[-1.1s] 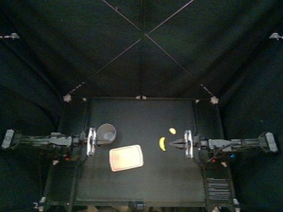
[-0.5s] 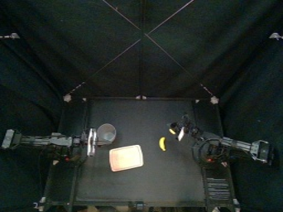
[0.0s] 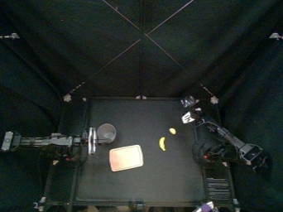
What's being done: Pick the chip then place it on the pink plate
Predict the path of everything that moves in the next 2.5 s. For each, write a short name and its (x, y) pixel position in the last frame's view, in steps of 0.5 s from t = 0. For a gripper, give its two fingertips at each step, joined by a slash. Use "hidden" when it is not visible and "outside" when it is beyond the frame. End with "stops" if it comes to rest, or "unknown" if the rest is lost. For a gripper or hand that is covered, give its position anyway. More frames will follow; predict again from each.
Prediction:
right gripper: (179, 120)/(186, 125) (168, 127)/(176, 132) (169, 128)/(176, 132) (169, 130)/(176, 133) stops

